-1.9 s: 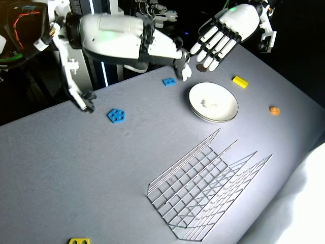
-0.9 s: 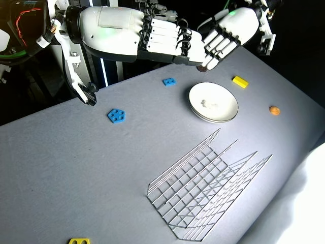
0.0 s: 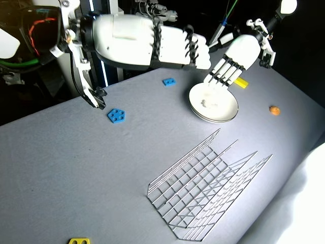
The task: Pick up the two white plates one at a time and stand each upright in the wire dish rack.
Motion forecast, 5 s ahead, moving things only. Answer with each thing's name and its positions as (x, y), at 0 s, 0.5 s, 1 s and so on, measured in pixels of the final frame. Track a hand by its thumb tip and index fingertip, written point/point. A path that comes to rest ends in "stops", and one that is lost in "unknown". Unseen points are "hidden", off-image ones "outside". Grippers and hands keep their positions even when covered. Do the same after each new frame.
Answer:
white plate: (213, 102) (213, 102) (213, 102) (212, 102) (210, 103) (203, 103) (197, 103) (206, 105) stops
left robot hand: (157, 61)/(208, 51) (155, 64)/(204, 55) (153, 73)/(199, 66) (151, 81)/(197, 73) (150, 85)/(200, 74) (154, 97)/(203, 83) (159, 107)/(206, 92) (162, 105)/(209, 92) (169, 108)/(212, 95) (177, 112)/(216, 99) (182, 112)/(212, 100)
right robot hand: (206, 51)/(205, 82) (208, 57)/(207, 88) (211, 61)/(211, 92) (210, 64)/(210, 94) (204, 65)/(204, 95) (196, 64)/(198, 94) (190, 62)/(194, 94) (192, 64)/(197, 98) stops

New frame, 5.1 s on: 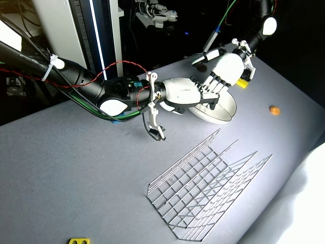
white plate: (207, 105) (207, 105) (207, 105) (206, 104) (205, 102) (205, 98) (208, 92) (211, 93) (211, 107) (214, 119) (217, 122)
left robot hand: (183, 112)/(212, 101) (185, 109)/(210, 100) (187, 107)/(209, 99) (189, 103)/(208, 97) (192, 97)/(209, 94) (195, 89)/(212, 88) (202, 78)/(218, 80) (204, 73)/(221, 75) (204, 88)/(222, 89) (207, 100)/(225, 101) (210, 102)/(229, 103)
right robot hand: (192, 65)/(198, 99) (197, 62)/(203, 97) (202, 60)/(207, 95) (207, 58)/(213, 93) (216, 58)/(224, 92) (220, 60)/(229, 92) (220, 60)/(230, 93) (219, 62)/(225, 94) (218, 63)/(225, 95) (217, 66)/(224, 97) (216, 68)/(223, 100)

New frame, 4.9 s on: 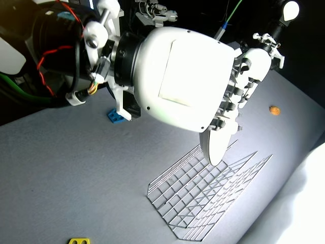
white plate: (217, 119) (217, 130) (213, 140) (214, 149) (211, 160) (208, 171) (213, 175) (212, 179) (209, 184) (206, 187) (205, 189)
left robot hand: (210, 100)/(229, 101) (210, 112)/(229, 113) (207, 124)/(226, 126) (204, 131)/(222, 139) (199, 140)/(215, 152) (200, 148)/(215, 161) (210, 151)/(223, 164) (212, 155)/(224, 169) (209, 161)/(221, 175) (207, 165)/(218, 178) (207, 166)/(218, 181)

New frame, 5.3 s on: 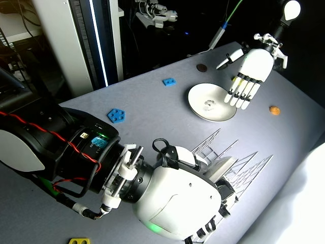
white plate: (212, 103) (212, 103) (212, 103) (212, 103) (212, 103) (212, 103) hidden (216, 102) (220, 100) stops
left robot hand: (207, 167)/(217, 182) (211, 163)/(223, 186) (212, 157)/(233, 189) (213, 155)/(241, 190) (216, 152)/(249, 187) (225, 145)/(283, 173) (222, 131)/(307, 138) (209, 107)/(286, 94) (189, 103)/(245, 83) (192, 103)/(240, 92) (193, 102)/(237, 96)

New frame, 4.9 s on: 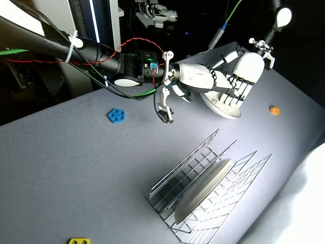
white plate: (220, 101) (221, 102) (221, 102) (220, 103) (217, 106) (208, 103) (201, 99) (201, 97) (202, 94) (203, 95) (205, 105)
left robot hand: (191, 101)/(238, 95) (199, 107)/(231, 101) (204, 110)/(224, 105) (205, 109)/(221, 105) (200, 111)/(216, 106) (193, 106)/(210, 104) (191, 96)/(207, 100) (191, 91)/(208, 95) (192, 86)/(210, 91) (194, 83)/(211, 89) (196, 92)/(214, 99)
right robot hand: (212, 68)/(221, 102) (212, 69)/(221, 102) (212, 69)/(221, 102) (213, 69)/(222, 102) (217, 70)/(227, 102) (221, 69)/(232, 103) (222, 68)/(235, 102) (221, 64)/(232, 98) (220, 60)/(230, 94) (219, 57)/(228, 92) (218, 58)/(228, 92)

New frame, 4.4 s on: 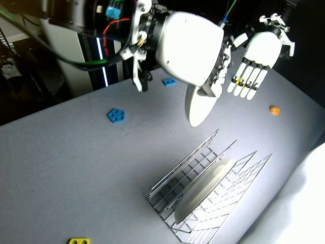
white plate: (205, 191) (205, 191) (205, 191) (205, 191) (205, 191) (205, 191) (205, 191) (204, 196) (205, 202) (207, 204) (207, 205)
white plate: (203, 93) (204, 103) (206, 113) (208, 123) (211, 133) (214, 138) (210, 148) (207, 156) (204, 161) stops
left robot hand: (193, 81)/(211, 87) (196, 90)/(214, 97) (199, 99)/(217, 106) (202, 108)/(220, 116) (205, 118)/(223, 127) (208, 123)/(226, 132) (205, 132)/(222, 142) (202, 141)/(219, 150) (199, 146)/(215, 156) (198, 146)/(215, 157) (198, 144)/(218, 157)

